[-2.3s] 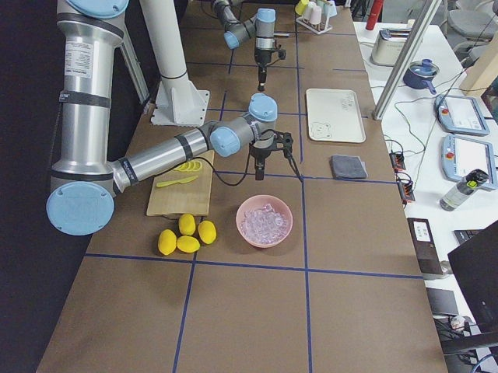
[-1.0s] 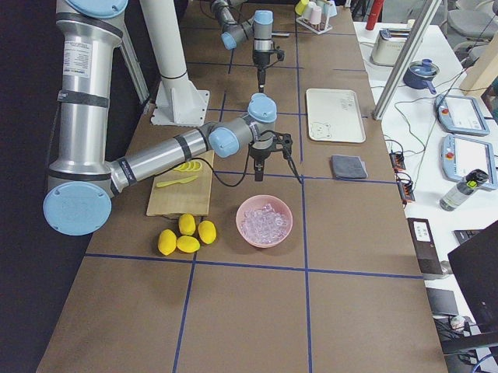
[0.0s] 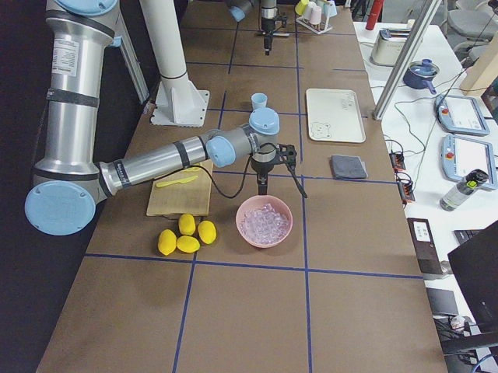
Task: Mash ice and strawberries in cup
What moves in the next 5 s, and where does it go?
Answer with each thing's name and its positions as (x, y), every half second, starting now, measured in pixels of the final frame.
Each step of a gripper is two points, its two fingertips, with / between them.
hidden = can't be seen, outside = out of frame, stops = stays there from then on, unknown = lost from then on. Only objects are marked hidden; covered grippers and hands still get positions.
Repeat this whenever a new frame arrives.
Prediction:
robot's left gripper: (269, 52)/(267, 56) (273, 28)/(270, 33) (277, 26)/(275, 31) (279, 28)/(278, 33) (278, 30)/(278, 35) (278, 32)/(278, 37) (277, 34)/(276, 39) (277, 35)/(276, 39) (280, 36)/(280, 38) (285, 31)/(284, 33) (274, 45)/(271, 46)
robot's right gripper: (261, 173)/(262, 194) (265, 186)/(267, 208) stops

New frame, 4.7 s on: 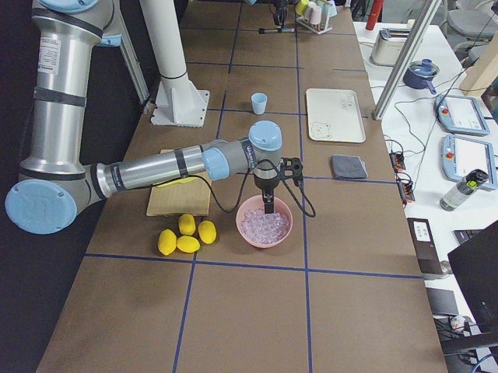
metal muddler with black tip: (276, 30) (271, 44) (268, 58) (270, 71) (267, 77) (264, 83) (262, 86) (261, 86) (261, 83) (272, 74) (280, 63)
robot's left gripper: (282, 32)/(280, 34) (271, 52)/(267, 53) (274, 54)/(269, 56) (275, 67)/(270, 69) (269, 73)/(264, 75) (268, 78)/(263, 80) (267, 83)/(262, 85) (265, 85)/(260, 87) (265, 79)/(260, 81) (273, 73)/(268, 75) (285, 62)/(281, 64)

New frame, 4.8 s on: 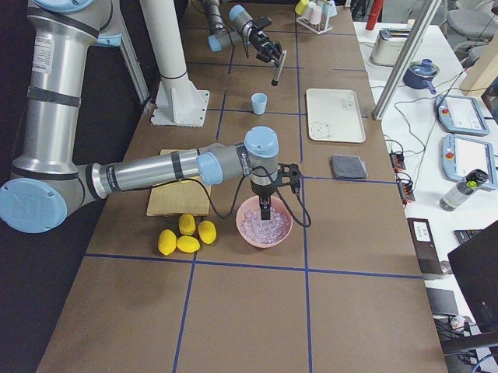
metal muddler with black tip: (279, 68) (282, 53) (285, 38) (287, 25) (281, 26) (276, 27) (272, 28) (273, 30) stops
robot's left gripper: (283, 64)/(279, 67) (293, 60)/(289, 63) (300, 42)/(298, 45) (291, 25)/(290, 28) (278, 27)/(278, 30) (275, 29)/(275, 32) (275, 30)/(275, 33) stops
robot's right gripper: (265, 194)/(266, 217) (265, 200)/(267, 224) (265, 214)/(268, 239) (264, 219)/(267, 245) stops

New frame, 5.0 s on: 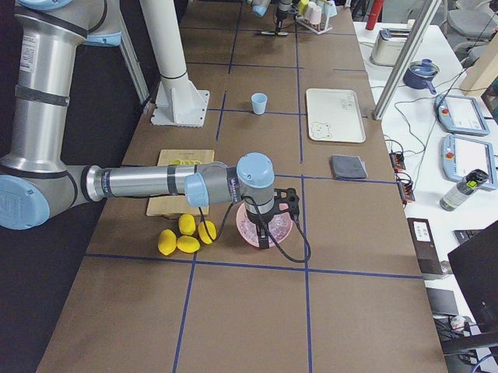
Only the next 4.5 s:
robot's left gripper: (276, 32)/(275, 36) (277, 28)/(276, 36) (279, 16)/(277, 23) outside/(276, 3) outside outside stops
robot's right gripper: (262, 219)/(265, 244) (262, 217)/(265, 243) (259, 228)/(263, 254) (254, 240)/(258, 267) (253, 238)/(257, 265) (248, 241)/(254, 267) (246, 244)/(251, 270) (246, 244)/(251, 271) (245, 240)/(249, 267) (242, 237)/(246, 264)

